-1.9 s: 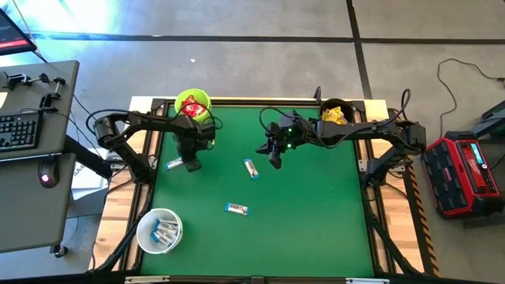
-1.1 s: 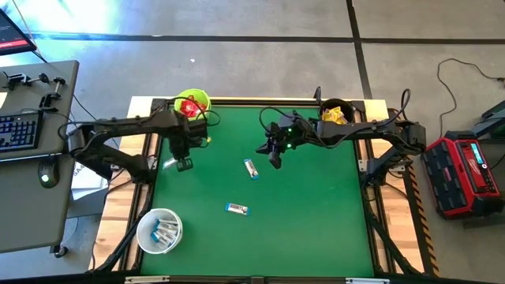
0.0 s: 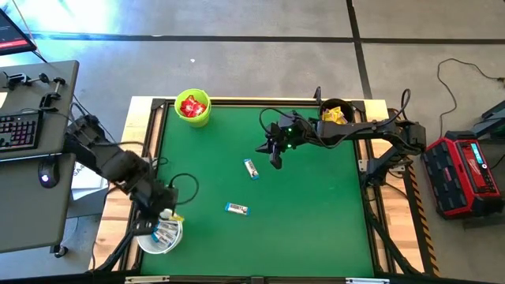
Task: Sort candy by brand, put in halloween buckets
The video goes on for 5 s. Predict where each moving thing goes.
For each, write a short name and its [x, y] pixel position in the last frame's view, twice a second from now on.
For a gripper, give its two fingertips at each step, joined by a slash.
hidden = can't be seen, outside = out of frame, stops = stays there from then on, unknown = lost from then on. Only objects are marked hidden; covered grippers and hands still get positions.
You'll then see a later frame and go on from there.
white and blue Bounty bar: [166, 215] [166, 227] hidden hidden [167, 227] stops
white and blue Bounty bar: [251, 169] [251, 169] [251, 169] [251, 169] [251, 169] [251, 169] [251, 169] [251, 168] [243, 174] [232, 184] [232, 185]
robot's left gripper: [156, 222]/[156, 222] [164, 231]/[164, 231] [168, 231]/[168, 231] [169, 235]/[168, 241] [183, 216]/[181, 221] [208, 207]/[208, 207] [213, 186]/[213, 186] [216, 177]/[216, 177] [215, 169]/[215, 169] [210, 170]/[210, 173] [200, 170]/[201, 170]
robot's right gripper: [256, 151]/[256, 151] [256, 151]/[256, 151] [260, 155]/[260, 155] [259, 165]/[261, 159] [256, 176]/[262, 170] [254, 176]/[261, 170] [252, 178]/[260, 171] [255, 176]/[261, 171] [254, 176]/[254, 176] [239, 176]/[239, 175] [230, 175]/[237, 172]

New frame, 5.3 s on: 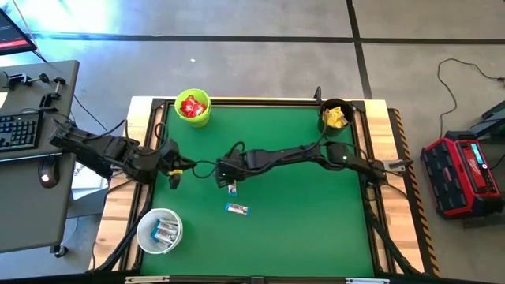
robot's left gripper: [197, 164]/[197, 164] [195, 164]/[195, 164] [195, 163]/[195, 164] [195, 163]/[195, 163] [195, 165]/[195, 165] [194, 172]/[194, 172] stops
robot's right gripper: [228, 177]/[236, 174] [228, 178]/[236, 175] [229, 175]/[229, 175] [228, 175]/[228, 175] [222, 177]/[224, 174] [224, 173]/[224, 167] [226, 183]/[226, 177] [225, 181]/[225, 173] [225, 180]/[226, 176] [225, 176]/[225, 176] [223, 177]/[225, 172]

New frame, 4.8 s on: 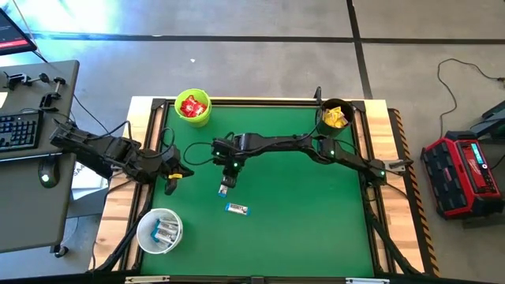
white and blue Bounty bar: [224, 187] [224, 187] [224, 192] [224, 196] hidden hidden [223, 198] [223, 199] [220, 197] stops
robot's left gripper: [193, 173]/[193, 173] [194, 178]/[194, 178] [194, 178]/[194, 178] [195, 179]/[195, 179] [200, 185]/[200, 185] [206, 188]/[206, 188] [209, 188]/[209, 188] [215, 189]/[217, 190] stops
robot's right gripper: [226, 178]/[227, 176] [223, 175]/[224, 170] [226, 183]/[226, 178] [231, 181]/[231, 181] [225, 195]/[225, 195] [221, 199]/[221, 199] [228, 200]/[228, 200] [229, 198]/[229, 198] [224, 196]/[224, 196] stops

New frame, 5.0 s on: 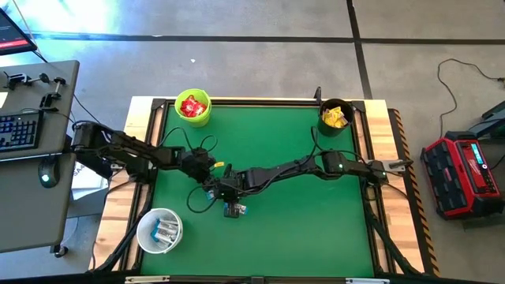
robot's left gripper: [214, 186]/[217, 189] [214, 192]/[216, 195] [215, 192]/[216, 194] [214, 192]/[217, 195] [215, 191]/[218, 195] [215, 192]/[217, 195] [215, 192]/[217, 195] [217, 191]/[218, 194] [215, 181]/[217, 184] [213, 177]/[215, 181] [213, 172]/[216, 175]
robot's right gripper: [225, 195]/[225, 195] [223, 186]/[223, 186] [224, 188]/[224, 188] [224, 197]/[224, 197] [220, 193]/[220, 193] [223, 195]/[223, 195] [224, 196]/[224, 196] [223, 195]/[223, 195] [223, 195]/[223, 195] [226, 180]/[226, 180] [221, 183]/[221, 183]

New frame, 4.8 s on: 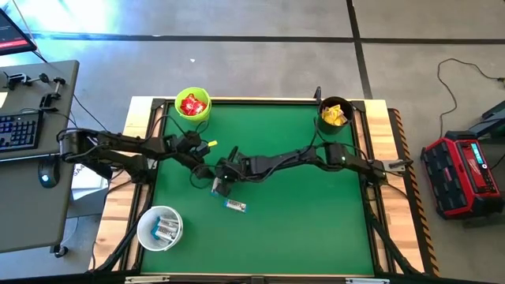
white and blue Bounty bar: [217, 185] [216, 185] [215, 185] [212, 186] [212, 187] [212, 187] [212, 187] [212, 187] [212, 182] [212, 176] [211, 176]
robot's right gripper: [222, 173]/[222, 173] [227, 181]/[227, 181] [218, 181]/[218, 181] [214, 193]/[214, 193] [216, 196]/[216, 196] [217, 198]/[217, 198] [217, 198]/[217, 198] [217, 196]/[217, 196] [216, 186]/[216, 186] stops

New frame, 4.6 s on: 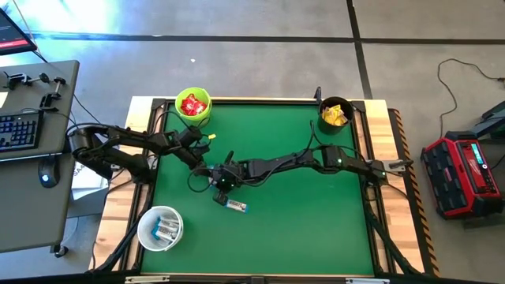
white and blue Bounty bar: [212, 175] [210, 176] [208, 178] [201, 177] [189, 179] [174, 193] [170, 205] [166, 216] [164, 227] [166, 231] [166, 235]
robot's left gripper: [210, 177]/[211, 179] [212, 176]/[212, 177] [212, 174]/[212, 174] [200, 178]/[200, 179] [190, 175]/[190, 176] [173, 194]/[172, 194] [164, 217]/[164, 218] [162, 225]/[162, 226] [164, 225]/[164, 225] [162, 228]/[162, 228] [156, 231]/[157, 237]
robot's right gripper: [216, 186]/[216, 186] [216, 184]/[216, 184] [218, 181]/[218, 181] [217, 193]/[217, 193] [219, 205]/[219, 205] [229, 201]/[229, 201] [228, 198]/[228, 198] [227, 198]/[227, 198] [248, 189]/[248, 189] [264, 186]/[264, 186] [264, 188]/[264, 188]

